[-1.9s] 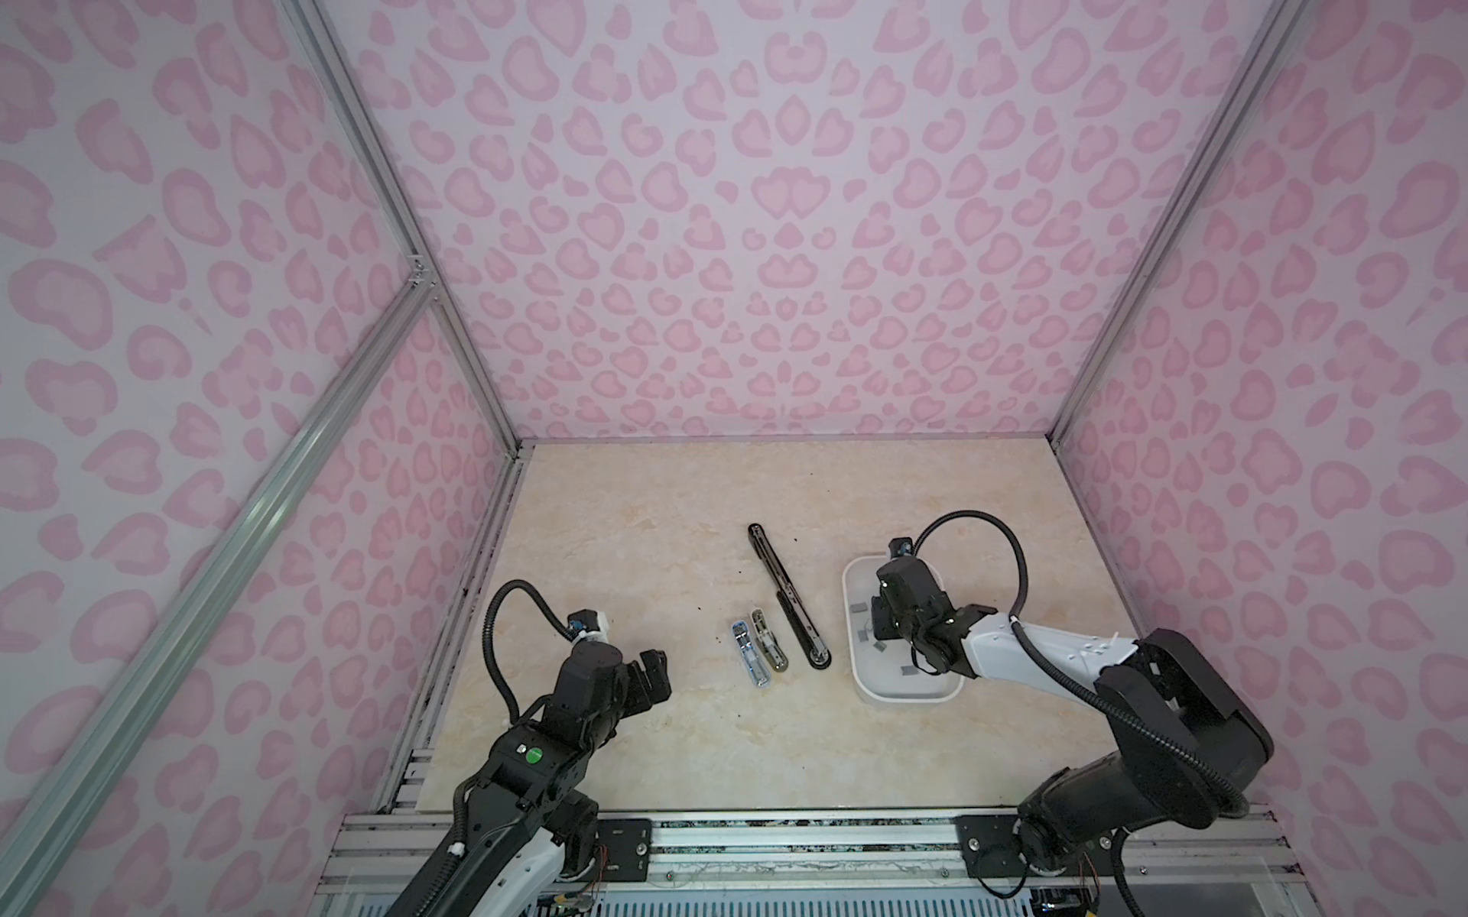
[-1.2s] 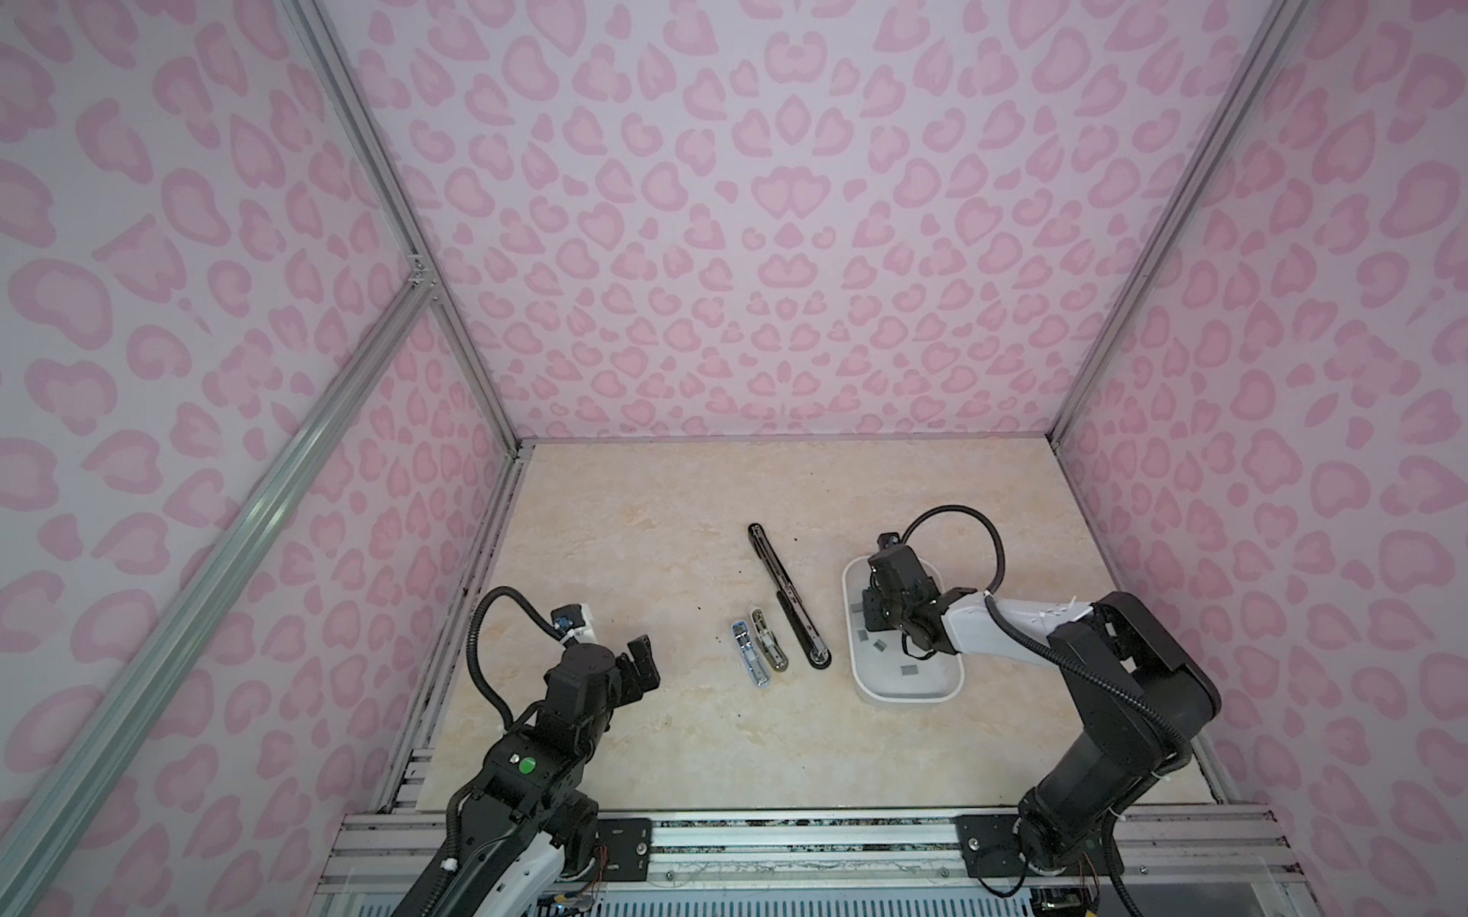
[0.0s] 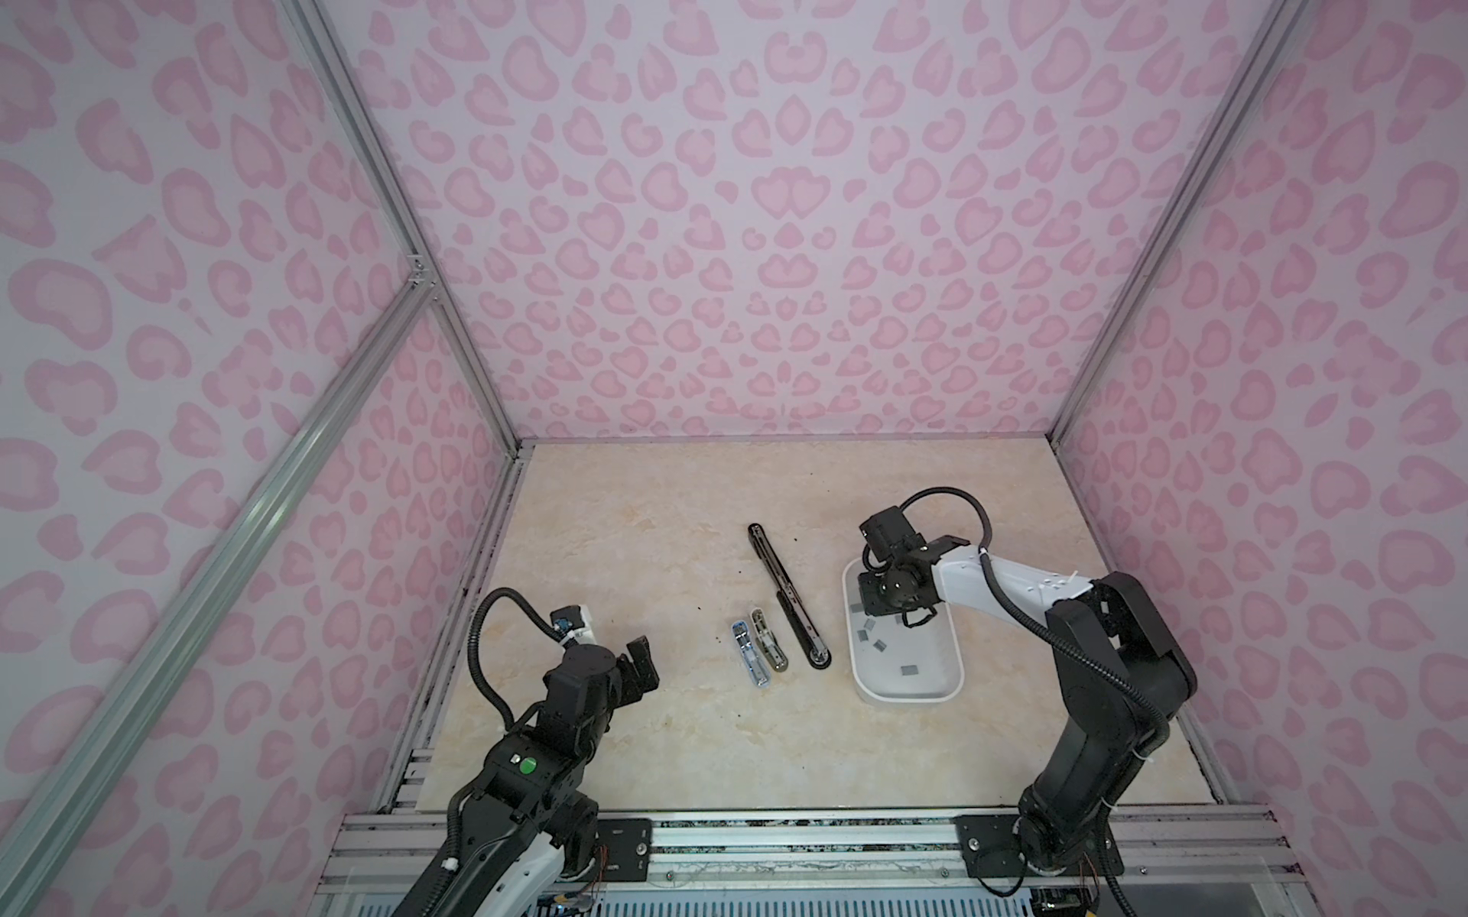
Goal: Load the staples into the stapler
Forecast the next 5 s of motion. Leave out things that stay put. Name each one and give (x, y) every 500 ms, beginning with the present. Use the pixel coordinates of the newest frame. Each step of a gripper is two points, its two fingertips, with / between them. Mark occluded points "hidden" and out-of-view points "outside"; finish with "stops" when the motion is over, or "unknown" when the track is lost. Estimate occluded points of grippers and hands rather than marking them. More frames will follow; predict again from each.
robot's left gripper: (588, 659)/(644, 640) (588, 659)/(644, 641) (588, 660)/(645, 641) (588, 660)/(645, 641) (588, 661)/(645, 642) (588, 660)/(645, 642) (588, 659)/(645, 641) (601, 671)/(655, 652) (611, 678)/(665, 660) (617, 677)/(668, 661) (629, 675)/(680, 663)
robot's right gripper: (872, 600)/(885, 598) (873, 606)/(885, 604) (874, 604)/(883, 602) (874, 603)/(883, 601) (874, 604)/(884, 603) (875, 605)/(884, 604) (876, 605)/(882, 604) (873, 587)/(878, 586) (800, 618)/(805, 616) (764, 643)/(768, 640) (766, 641)/(770, 640)

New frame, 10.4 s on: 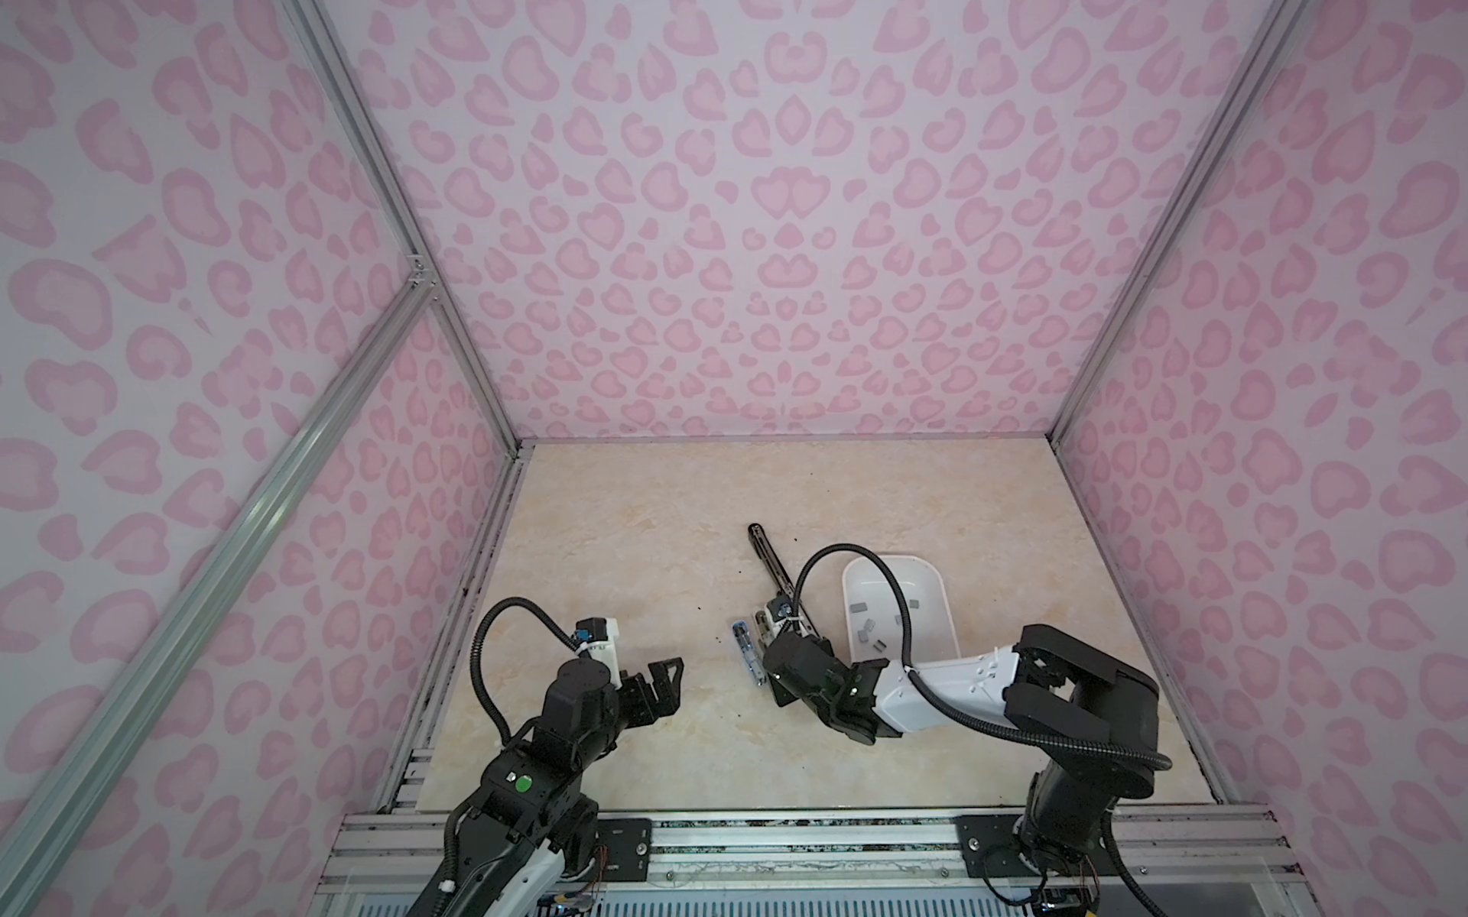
robot's right gripper: (774, 652)/(782, 648) (778, 654)/(785, 651) (776, 645)/(783, 642) (777, 646)/(784, 643) (781, 646)/(787, 643) (786, 640)/(792, 638) (879, 592)/(889, 592) (881, 595)/(889, 595) (872, 621)/(888, 623) (863, 618)/(884, 618) (874, 626)/(889, 626)

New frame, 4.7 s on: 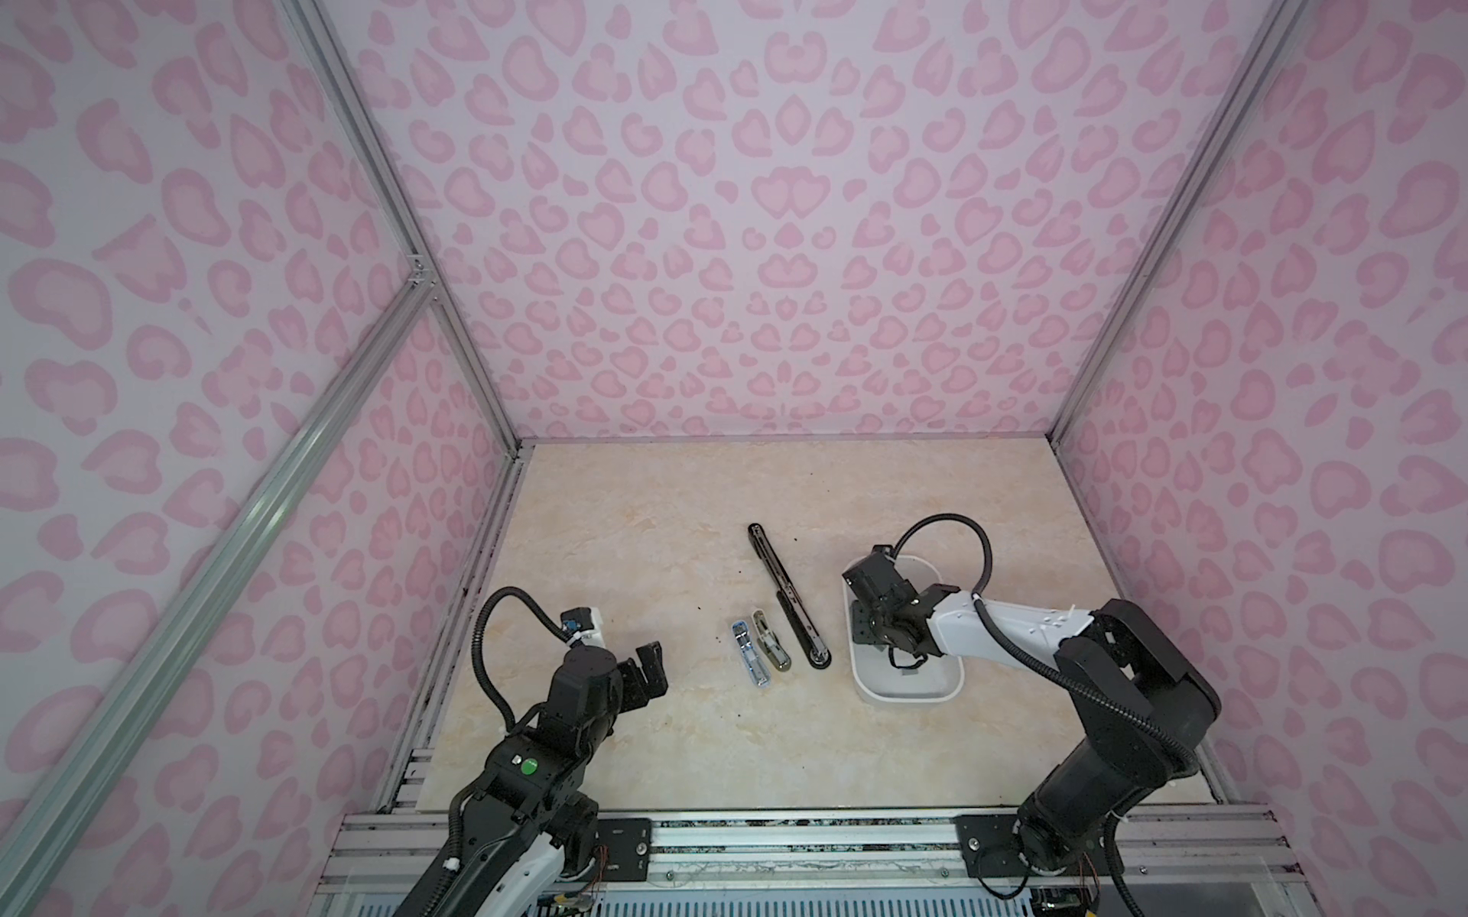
robot's right gripper: (865, 619)/(884, 619) (876, 627)/(890, 627) (872, 624)/(882, 624) (873, 621)/(881, 621) (873, 622)/(882, 622) (876, 623)/(881, 623) (881, 605)/(887, 606) (835, 607)/(841, 605) (769, 640)/(774, 636) (753, 643)/(757, 640) (756, 647)/(759, 644)

